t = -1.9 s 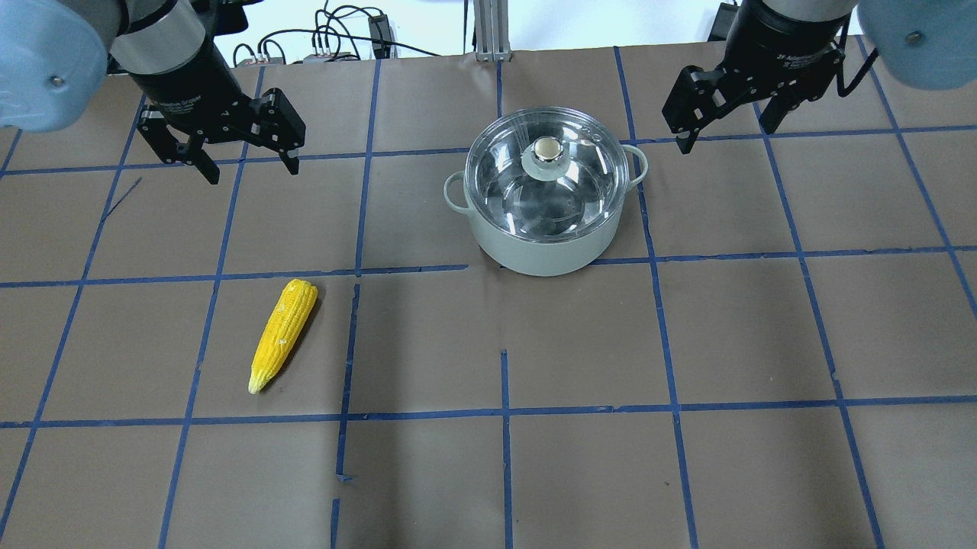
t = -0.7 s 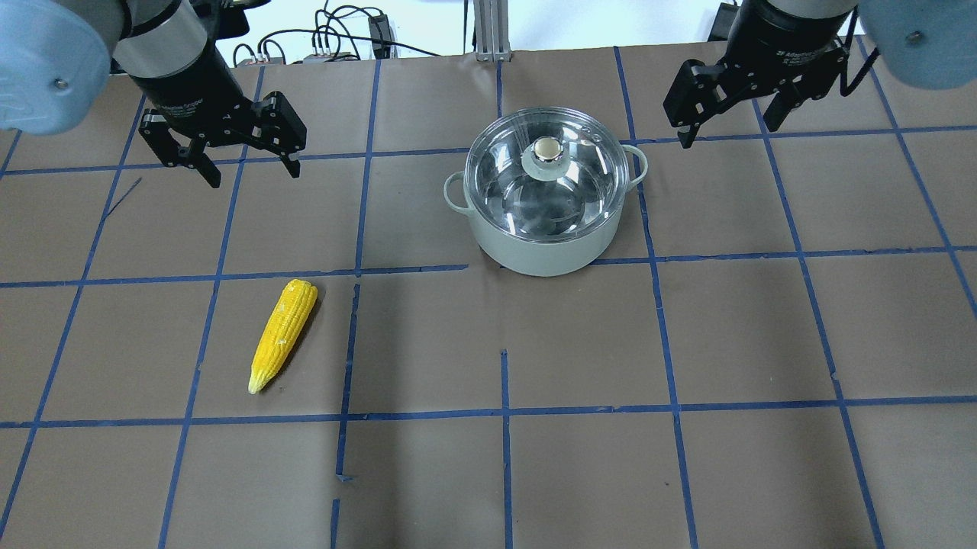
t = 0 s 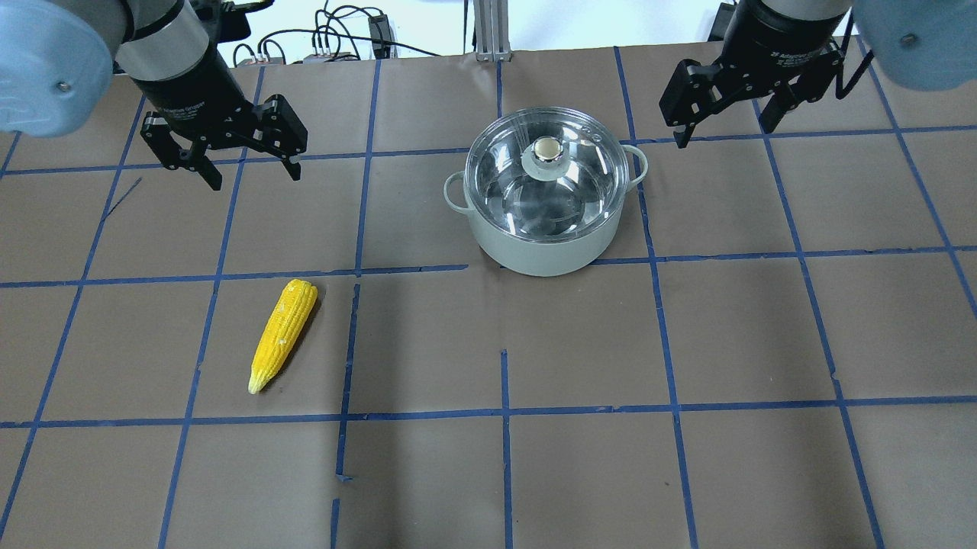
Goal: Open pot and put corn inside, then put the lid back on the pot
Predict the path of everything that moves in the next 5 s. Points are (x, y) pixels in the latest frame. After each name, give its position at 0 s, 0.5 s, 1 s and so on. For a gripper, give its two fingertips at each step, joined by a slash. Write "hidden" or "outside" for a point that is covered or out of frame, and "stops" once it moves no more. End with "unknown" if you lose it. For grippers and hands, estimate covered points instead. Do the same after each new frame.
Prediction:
glass pot lid: (547, 171) (547, 171) (547, 171) (547, 171) (547, 171) (547, 171) (547, 171) (549, 163) (563, 108) (633, 76) (695, 68)
robot's left gripper: (222, 184)/(295, 175) (223, 185)/(295, 176) (223, 186)/(295, 176) (226, 205)/(297, 197) (247, 230)/(311, 231) (264, 259)/(320, 271) (247, 277)/(300, 288) (257, 300)/(309, 310) (263, 302)/(314, 312) (269, 303)/(319, 313) (260, 305)/(310, 314)
robot's right gripper: (681, 143)/(759, 130) (614, 139)/(686, 128) (545, 121)/(609, 111) (527, 129)/(586, 120) (517, 148)/(574, 138) (519, 157)/(575, 147) (528, 156)/(564, 150) (535, 149)/(564, 144) (545, 95)/(578, 89) (616, 51)/(650, 42) (693, 37)/(728, 28)

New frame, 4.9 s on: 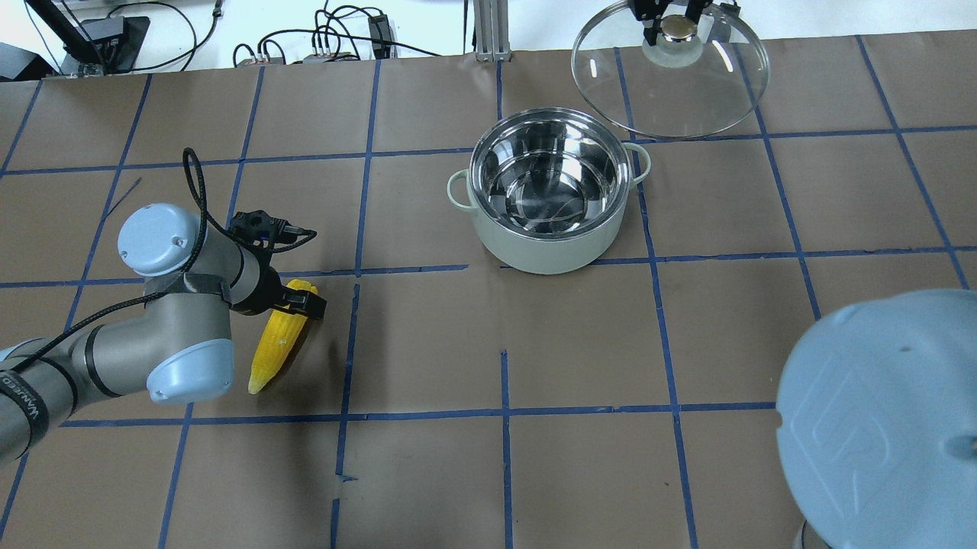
glass pot lid: (670, 69) (757, 66) (791, 69) (814, 72) (815, 70) (816, 53) (811, 50) (805, 50) (785, 52) (712, 64) (638, 85)
yellow corn cob: (282, 334) (282, 334) (270, 317) (265, 293) (316, 238) (433, 173) (515, 154) (554, 162) (546, 187) stops
robot's left gripper: (263, 304)/(312, 313) (260, 306)/(309, 315) (273, 301)/(291, 304) (256, 269)/(268, 269) (309, 205)/(323, 202) (412, 145)/(426, 140) (517, 121)/(529, 115) (535, 133)/(556, 122) (509, 141)/(568, 118) (427, 109)/(493, 100) (299, 116)/(369, 109)
robot's right gripper: (673, 39)/(707, 30) (740, 37)/(776, 29) (794, 42)/(831, 37) (796, 42)/(833, 36) (797, 40)/(834, 34) (799, 21)/(837, 13) (796, 16)/(834, 9) (786, 19)/(824, 11) (774, 19)/(812, 11) (693, 36)/(729, 28) (619, 62)/(653, 55)

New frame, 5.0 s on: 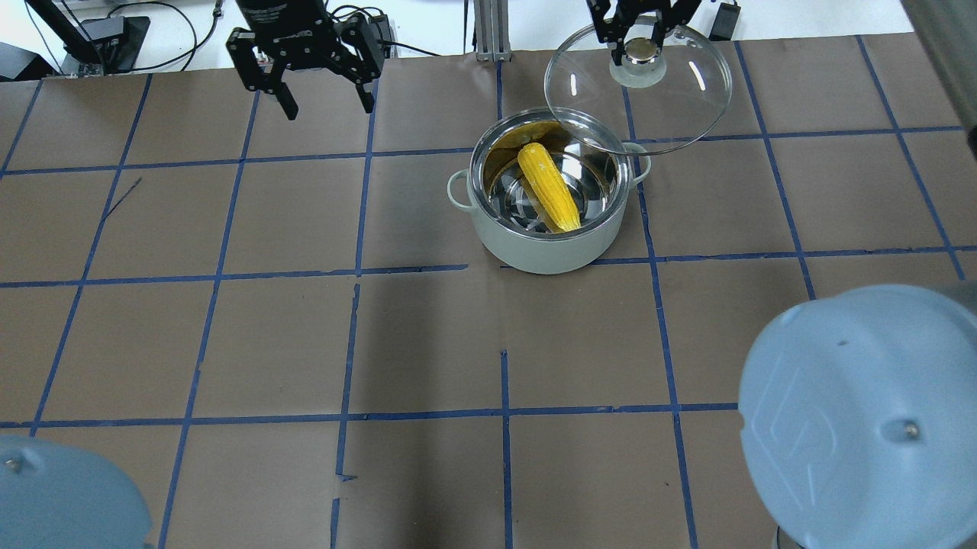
glass pot lid: (638, 85) (595, 105) (572, 122) (555, 136) (551, 144) (550, 151) (551, 155) (553, 159) stops
robot's left gripper: (299, 116)/(369, 109) (236, 194)/(308, 184) (214, 200)/(287, 193) (230, 198)/(302, 186) (235, 187)/(305, 174) stops
robot's right gripper: (619, 62)/(653, 55) (572, 87)/(604, 80) (547, 101)/(577, 94) (539, 116)/(568, 109) (534, 122)/(563, 115) (535, 133)/(564, 125) (535, 134)/(564, 127) (536, 140)/(564, 133) stops

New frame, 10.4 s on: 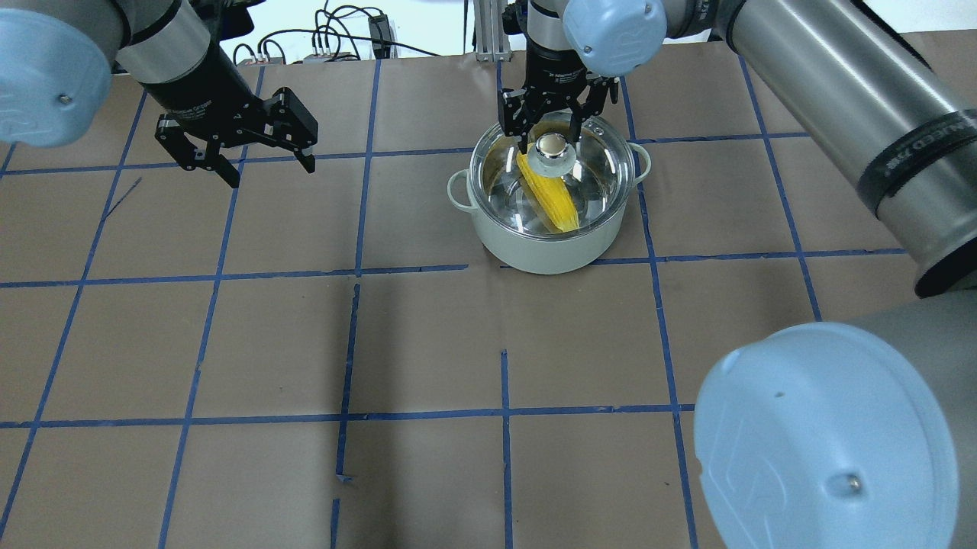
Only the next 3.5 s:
robot's right gripper: (527, 152)/(572, 141) (528, 116)/(581, 104) (575, 76)/(636, 66) (631, 74)/(696, 63) (666, 113)/(736, 102) (676, 140)/(752, 128) (679, 149)/(758, 135) (675, 151)/(753, 137)

